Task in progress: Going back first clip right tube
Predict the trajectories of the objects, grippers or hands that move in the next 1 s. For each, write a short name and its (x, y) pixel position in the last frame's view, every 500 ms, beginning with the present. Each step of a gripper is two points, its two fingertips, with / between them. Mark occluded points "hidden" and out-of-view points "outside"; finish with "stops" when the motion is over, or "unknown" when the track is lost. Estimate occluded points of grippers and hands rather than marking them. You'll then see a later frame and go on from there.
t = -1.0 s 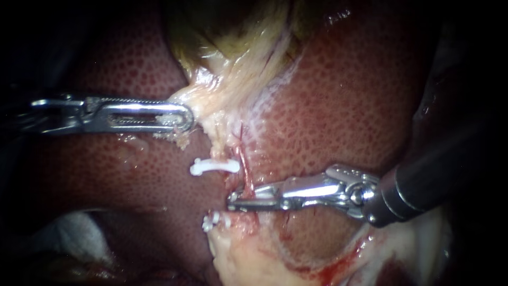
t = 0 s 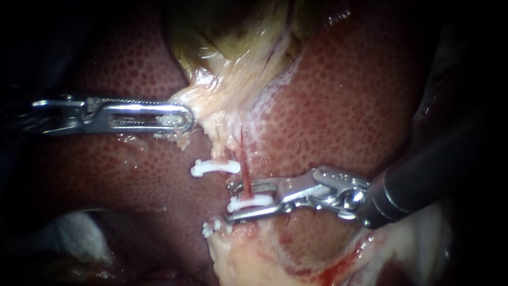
right gripper: (228, 187)/(225, 218) (271, 167)/(269, 205) (302, 135)/(303, 179)

